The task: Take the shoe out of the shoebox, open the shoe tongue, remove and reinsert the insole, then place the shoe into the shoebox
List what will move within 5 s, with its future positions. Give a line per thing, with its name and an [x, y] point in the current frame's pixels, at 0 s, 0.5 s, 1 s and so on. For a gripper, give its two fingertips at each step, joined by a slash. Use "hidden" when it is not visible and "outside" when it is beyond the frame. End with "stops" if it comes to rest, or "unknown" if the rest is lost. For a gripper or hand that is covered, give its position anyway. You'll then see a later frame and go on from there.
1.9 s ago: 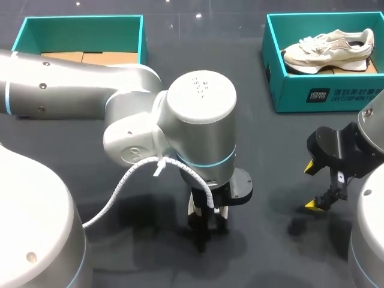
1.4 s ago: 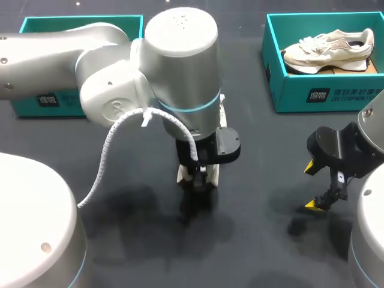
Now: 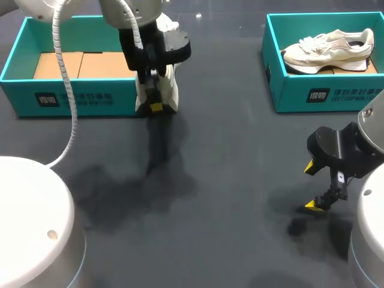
white sneaker with black side marking: [159, 64] [120, 45] [81, 26] [48, 10] [42, 8] [36, 7] [34, 6] [39, 9] [45, 11] [50, 17] [56, 25]
robot's left gripper: [156, 103]/[157, 107] [107, 71]/[108, 75] [61, 49]/[62, 53] [44, 35]/[45, 39] [38, 31]/[39, 34] [20, 22]/[20, 25] [13, 22]/[11, 25] [3, 21]/outside [3, 24]/outside outside [2, 29]/outside

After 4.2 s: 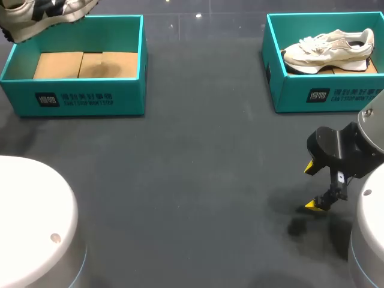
white sneaker with black side marking: [47, 12] [52, 20] [58, 28] [63, 38] [69, 48] [75, 59] [77, 67] [78, 73] [80, 74] [82, 76] [83, 77]
robot's left gripper: outside outside [3, 30]/outside [13, 40]/[7, 39] [21, 50]/[16, 50] [29, 63]/[24, 63] [30, 70]/[24, 70] [30, 79]/[24, 78] [32, 82]/[26, 82] [36, 84]/[30, 84] [35, 87]/[30, 87]

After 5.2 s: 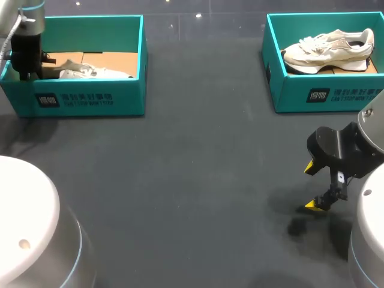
robot's left gripper: [35, 87]/[30, 87] [39, 84]/[27, 84] [45, 75]/[22, 75] [49, 64]/[19, 65] [42, 47]/[10, 47] [27, 25]/outside [17, 9]/outside stops
robot's right gripper: [309, 207]/[308, 176] [309, 207]/[308, 176] [309, 207]/[308, 176] [309, 207]/[308, 176] [309, 207]/[308, 176] [309, 207]/[308, 176] [309, 207]/[308, 176] [310, 207]/[308, 175] [319, 173]/[322, 145] [334, 140]/[341, 117] [328, 129]/[340, 109]

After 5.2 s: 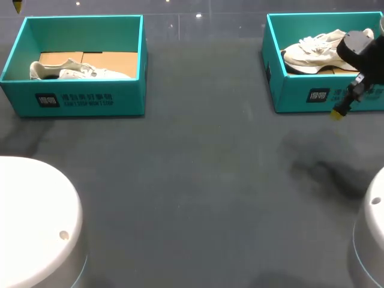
robot's right gripper: [334, 116]/[350, 97] [341, 80]/[359, 64] [340, 51]/[364, 42] [340, 49]/[363, 40] [334, 33]/[363, 26] [332, 29]/[362, 23] [348, 25]/[378, 17] [356, 29]/outside [361, 30]/outside [359, 34]/[383, 30] [362, 40]/[378, 38]

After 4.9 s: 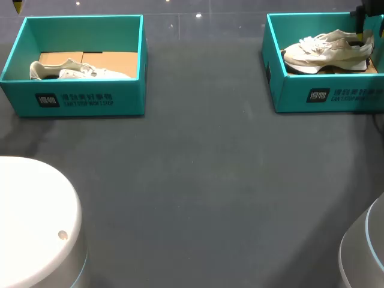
cream sneaker: [329, 52] [329, 52] [329, 52] [329, 52] [327, 52] [327, 52] [327, 52] [326, 52] [324, 50] [328, 41] [334, 26]
robot's right gripper: [361, 39]/[379, 36] [361, 45]/[377, 43] [360, 50]/[375, 48] [359, 54]/[374, 53] [359, 52]/[372, 51] [355, 53]/[376, 51] [354, 53]/[372, 50] [352, 52]/[369, 50] [360, 50]/[365, 49] [367, 38]/[372, 37] [377, 23]/[383, 22]

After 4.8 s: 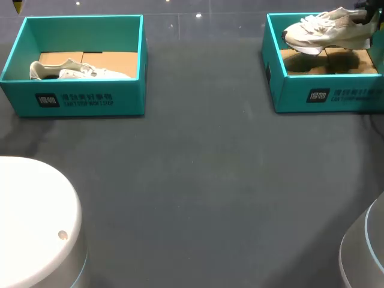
cream sneaker: [331, 31] [338, 19] [345, 4] [342, 2] [340, 0] [328, 8] [314, 19] [302, 34] [287, 64] [269, 97] [260, 112]
robot's right gripper: [372, 28]/[378, 28] [383, 14]/outside outside outside outside outside [367, 18]/[375, 17] [367, 20]/[376, 19] [352, 61]/[360, 60] [326, 105]/[334, 105] [325, 108]/[333, 108]

